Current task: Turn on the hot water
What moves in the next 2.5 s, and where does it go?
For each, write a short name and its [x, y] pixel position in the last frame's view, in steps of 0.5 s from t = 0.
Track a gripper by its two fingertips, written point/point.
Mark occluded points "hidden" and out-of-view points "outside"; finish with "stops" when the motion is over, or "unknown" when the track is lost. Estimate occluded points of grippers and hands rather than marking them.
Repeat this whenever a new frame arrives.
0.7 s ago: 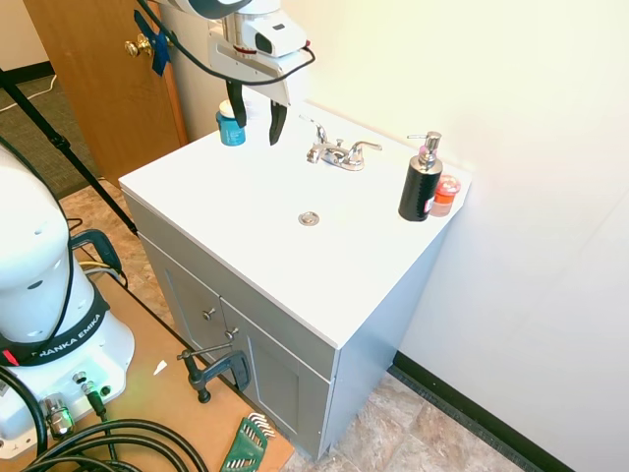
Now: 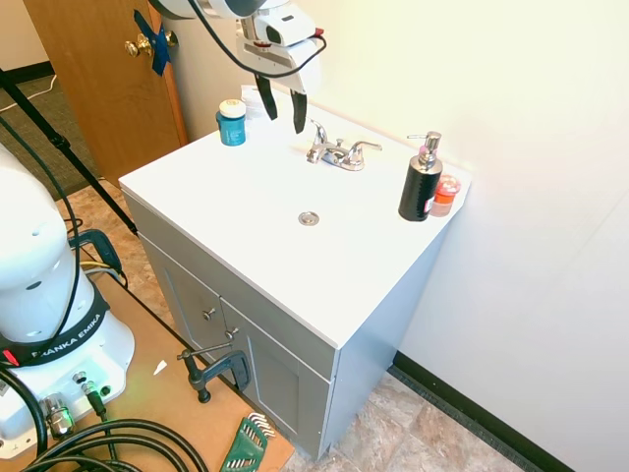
gripper: [295, 131]/[270, 118] [322, 114]/[302, 104] [332, 113]/[313, 103] [330, 120]/[311, 111] [330, 136]/[312, 126] [312, 165]/[294, 151]

